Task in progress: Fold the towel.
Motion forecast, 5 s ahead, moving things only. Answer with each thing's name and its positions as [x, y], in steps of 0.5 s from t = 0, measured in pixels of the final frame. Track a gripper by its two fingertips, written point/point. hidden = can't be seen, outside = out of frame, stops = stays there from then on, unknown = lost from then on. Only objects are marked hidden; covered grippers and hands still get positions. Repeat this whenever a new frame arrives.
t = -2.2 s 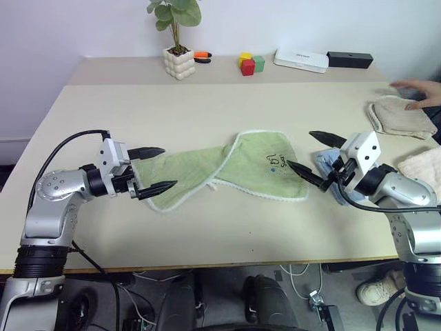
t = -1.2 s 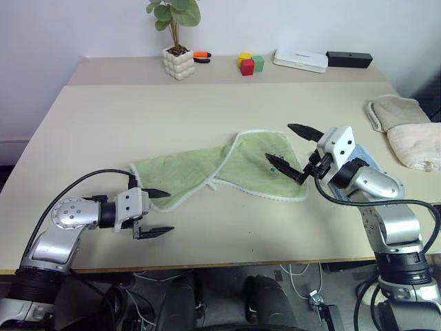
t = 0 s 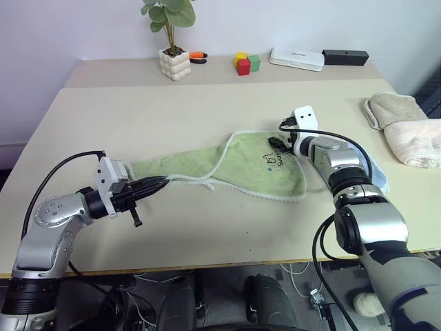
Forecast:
green towel: [233, 165] [232, 165] [215, 123] [200, 109] [206, 137] [211, 158] [211, 158] [211, 158] [210, 161] [209, 172] [212, 172]
left gripper: [168, 178]/[170, 181] [161, 166]/[162, 169] [134, 106]/[135, 109] [126, 99]/[128, 102] [129, 133]/[130, 136] [133, 157]/[134, 159] [137, 157]/[138, 159] [139, 160]/[140, 162] [131, 170]/[132, 172] [111, 187]/[112, 190] [111, 166]/[113, 168]
right gripper: [287, 125]/[269, 139] [277, 133]/[275, 135] [282, 96]/[280, 98] [270, 103]/[267, 106] [278, 131]/[271, 146] [280, 152]/[271, 174] [274, 155]/[267, 175] [275, 160]/[269, 174] [279, 166]/[277, 169] [295, 173]/[293, 176] [298, 155]/[296, 158]

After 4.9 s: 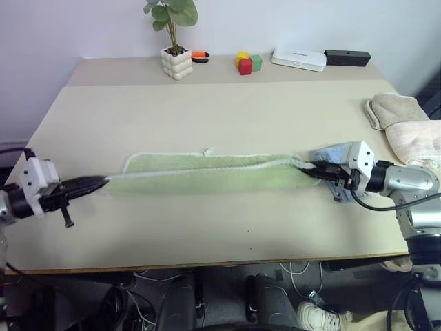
left gripper: [107, 177]/[109, 181] [123, 159]/[125, 161] [133, 149]/[139, 156] [121, 139]/[138, 156] [116, 128]/[118, 130] [135, 141]/[137, 143] [154, 154]/[156, 157] [149, 143]/[158, 151] [144, 130]/[164, 145] [158, 145]/[169, 166] [158, 147]/[168, 170]
right gripper: [302, 164]/[300, 168] [296, 153]/[294, 156] [296, 149]/[291, 157] [304, 136]/[287, 159] [295, 114]/[289, 120] [290, 133]/[286, 138] [285, 152]/[283, 155] [298, 151]/[286, 155] [304, 152]/[281, 157] [297, 181]/[294, 177] [302, 184]/[299, 179]

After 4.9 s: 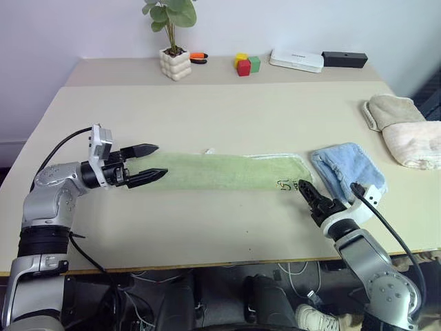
green towel: [217, 171] [215, 171] [208, 169] [196, 165] [188, 168] [187, 169] [187, 169] [187, 168] stops
left gripper: [158, 147]/[168, 170] [156, 150]/[167, 173] [154, 147]/[166, 171] [149, 145]/[162, 168] [146, 150]/[160, 174] [148, 147]/[162, 170] [151, 144]/[165, 168] [151, 146]/[165, 170] [130, 154]/[142, 157] [133, 172]/[138, 170] [124, 176]/[128, 171]
right gripper: [302, 185]/[299, 180] [302, 177]/[299, 174] [283, 159]/[280, 160] [232, 162]/[230, 163] [210, 174]/[207, 177] [224, 153]/[217, 158] [225, 145]/[223, 147] [222, 154]/[220, 156] [225, 134]/[210, 155] [240, 135]/[226, 165] [243, 133]/[230, 164]

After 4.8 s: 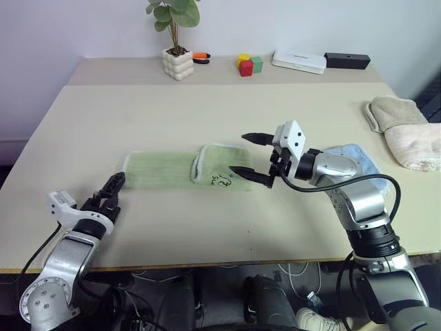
green towel: [189, 168] [193, 168] [205, 163] [224, 162] [232, 165] [232, 165] [232, 166] [229, 167] [225, 167] stops
left gripper: [119, 179]/[124, 172] [131, 172]/[133, 168] [166, 140]/[169, 138] [233, 146]/[235, 148] [259, 162]/[260, 164] [245, 144]/[247, 146] [232, 126]/[234, 127] [229, 143]/[232, 144] [213, 145]/[215, 147] [202, 134]/[217, 135] [180, 126]/[198, 123]
right gripper: [241, 136]/[229, 167] [246, 128]/[231, 160] [275, 136]/[260, 167] [303, 138]/[286, 169] [303, 135]/[286, 161] [283, 131]/[272, 148] [263, 128]/[257, 134] [237, 157]/[234, 160] [251, 158]/[249, 161] [269, 151]/[260, 156] [279, 135]/[261, 150]

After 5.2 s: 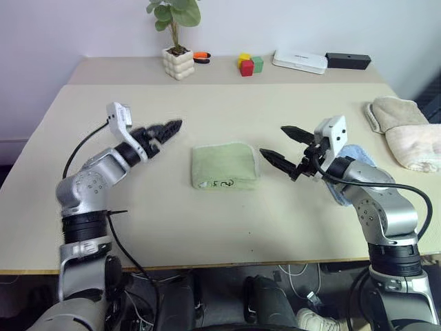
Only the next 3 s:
green towel: [225, 166] [226, 166] [214, 157] [194, 142] [150, 131] [126, 137] [101, 143]
cream towel: [417, 148] [417, 148] [417, 147] [416, 146] [416, 146] [421, 151] [425, 156]
left gripper: [167, 125]/[182, 120] [188, 166]/[197, 164] [189, 165]/[195, 163] [175, 150]/[178, 148] [142, 144]/[145, 140] [144, 152]/[147, 145] [146, 160]/[150, 149]
right gripper: [280, 128]/[260, 149] [274, 136]/[257, 164] [274, 137]/[259, 167] [278, 136]/[262, 166] [280, 136]/[263, 164] [277, 135]/[261, 163] [274, 134]/[259, 162]

